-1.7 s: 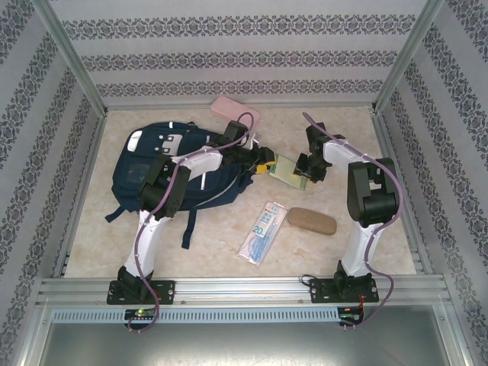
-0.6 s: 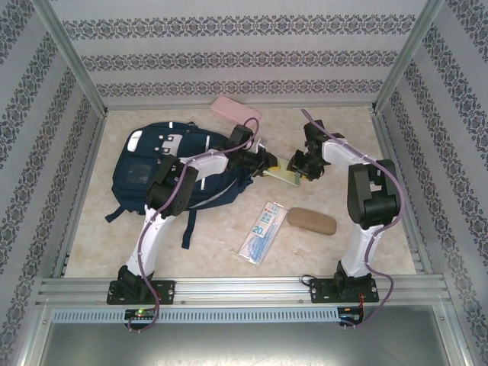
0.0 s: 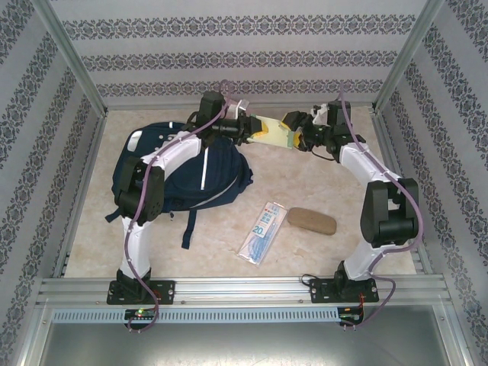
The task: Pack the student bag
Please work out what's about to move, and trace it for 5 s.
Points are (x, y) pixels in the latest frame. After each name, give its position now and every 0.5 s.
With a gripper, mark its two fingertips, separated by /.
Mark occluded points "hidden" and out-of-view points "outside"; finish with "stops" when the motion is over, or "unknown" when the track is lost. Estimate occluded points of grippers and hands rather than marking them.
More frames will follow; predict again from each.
navy blue backpack: (180, 167) (180, 167) (180, 167) (180, 167) (181, 166) (188, 160) stops
pale green notebook: (272, 132) (270, 131) (269, 133) (268, 139) (264, 144) (244, 153) (222, 152) (200, 150) hidden hidden hidden
robot's left gripper: (265, 133)/(267, 130) (263, 131)/(265, 129) (227, 138)/(237, 135) (213, 164)/(225, 168) (218, 161)/(218, 161) (202, 129)/(203, 129) (184, 111)/(184, 111) (184, 111)/(184, 111) (186, 113)/(186, 113) (186, 117)/(186, 117) (186, 120)/(186, 119)
robot's right gripper: (281, 122)/(287, 136) (280, 123)/(281, 125) (281, 131)/(282, 134) (281, 133)/(282, 135) (275, 136)/(276, 139) (252, 143)/(253, 146) (232, 143)/(234, 145) (201, 140)/(202, 143) (183, 141)/(189, 149) (215, 134)/(223, 142) (207, 149)/(211, 152)

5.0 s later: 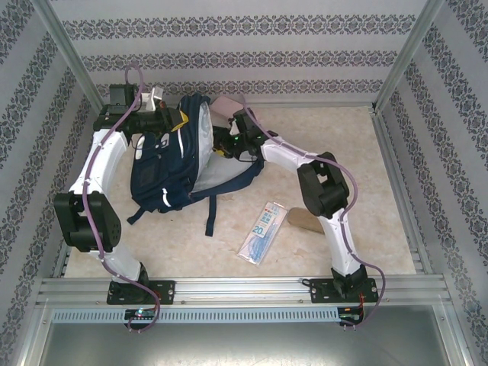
navy blue backpack: (188, 156) (187, 158) (181, 162) (176, 165) stops
pink pencil case: (236, 112) (236, 112) (236, 112) (236, 112) (235, 112) (242, 117) (253, 151) (258, 162) (258, 164) (258, 163) (255, 162)
robot's left gripper: (186, 120)/(186, 119) (186, 120)/(186, 120) (185, 131)/(185, 131) (185, 138)/(185, 138) (186, 141)/(186, 141) (186, 142)/(186, 141) (189, 142)/(189, 142) (188, 141)/(188, 141) (185, 143)/(185, 143) stops
robot's right gripper: (209, 145)/(214, 150) (187, 147)/(191, 150) (219, 144)/(225, 148) (251, 136)/(252, 136) (249, 108)/(249, 108) (253, 119)/(254, 119) (264, 156)/(264, 156) (255, 161)/(274, 166) (253, 175)/(276, 167) (257, 179)/(278, 170) (253, 179)/(275, 169)

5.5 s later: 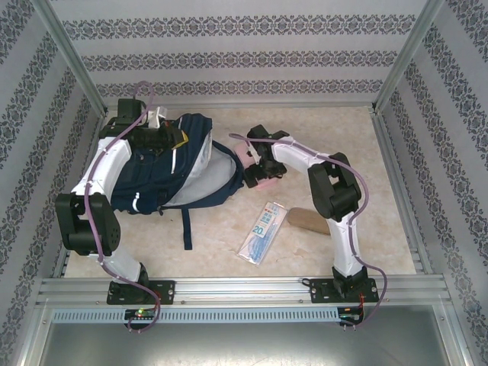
navy blue backpack: (174, 166) (180, 159) stops
pink pencil case: (256, 165) (236, 141) (214, 158) (208, 157) (212, 153) (218, 149) (226, 155) (221, 159) (220, 159) (217, 159) (206, 163)
robot's left gripper: (186, 140)/(186, 140) (186, 124)/(187, 124) (187, 122)/(187, 122) (187, 123)/(187, 123) stops
robot's right gripper: (254, 184)/(273, 175) (231, 162)/(253, 158) (199, 169)/(220, 172) (192, 165)/(213, 170) (196, 163)/(217, 169) (209, 166)/(233, 164) (227, 171)/(252, 166) (221, 160)/(246, 157) (216, 148)/(241, 146) (226, 158)/(237, 160) (213, 159)/(222, 161)

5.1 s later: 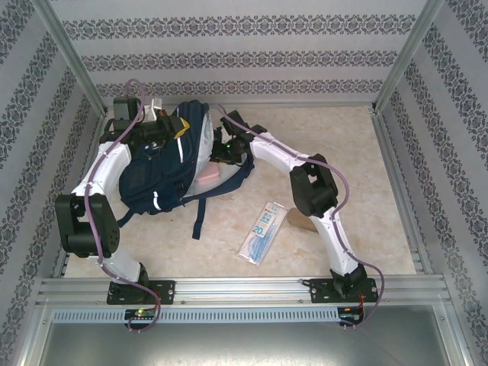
pink pencil case: (204, 163) (189, 168) stops
brown glasses case: (312, 221) (312, 221) (312, 221) (312, 221) (311, 221) (307, 220) (304, 220) (302, 218) (300, 215) (298, 213) (297, 212)
robot's right gripper: (210, 159)/(218, 161) (197, 165)/(208, 168) (245, 163)/(259, 165) (285, 203)/(306, 212) (294, 216)/(316, 233) (298, 201)/(319, 217) (290, 209)/(315, 218) (289, 219)/(314, 223) (295, 220)/(308, 221) (276, 185)/(287, 186) (281, 197)/(303, 199)

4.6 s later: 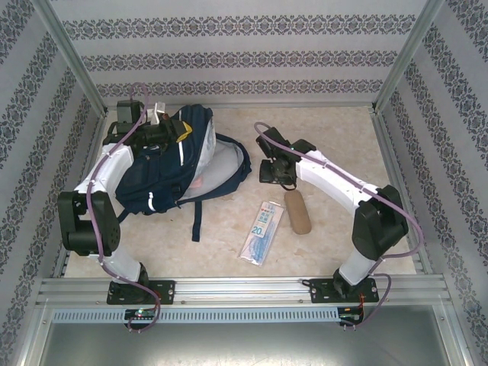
brown glasses case: (297, 212) (296, 212) (295, 211) (279, 189) (238, 162) (218, 162) (216, 165) (215, 166) hidden hidden hidden
robot's left gripper: (190, 130)/(190, 130) (189, 131)/(189, 131) (189, 132)/(189, 131) (189, 132)/(189, 131) (188, 131)/(188, 130) (188, 132)/(188, 132) (188, 133)/(188, 133) (187, 138)/(189, 137) (188, 153)/(193, 148) (213, 212)/(217, 210) (226, 206)/(231, 205)
robot's right gripper: (267, 177)/(281, 178) (285, 207)/(309, 208) (287, 215)/(304, 215) (277, 194)/(292, 194) (226, 158)/(239, 160) (209, 167)/(222, 171) (208, 163)/(230, 168) (239, 177)/(266, 180) (266, 203)/(284, 204) (271, 197)/(286, 199) (268, 200)/(278, 201)

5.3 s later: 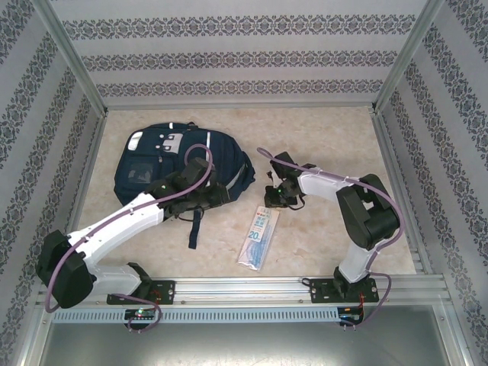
clear packet with blue contents: (258, 238) (255, 229) (253, 224) (253, 203) (246, 183) (224, 181) (207, 175) (204, 171) hidden hidden hidden
robot's left gripper: (220, 198)/(226, 196) (210, 174)/(219, 172) (213, 166)/(222, 167) (214, 156)/(215, 156) (197, 147)/(197, 147) (198, 146)/(198, 145) (200, 147)/(201, 147) (202, 147)/(202, 147) (201, 153)/(214, 147) (158, 194)/(170, 183) (150, 227)/(160, 209)
robot's right gripper: (268, 205)/(272, 205) (275, 196)/(276, 196) (277, 194)/(277, 194) (274, 176)/(274, 176) (253, 155)/(253, 155) (221, 144)/(221, 144) (212, 137)/(212, 137) (213, 140)/(225, 142) (254, 137)/(266, 142) (239, 162)/(253, 163) (216, 186)/(230, 183)

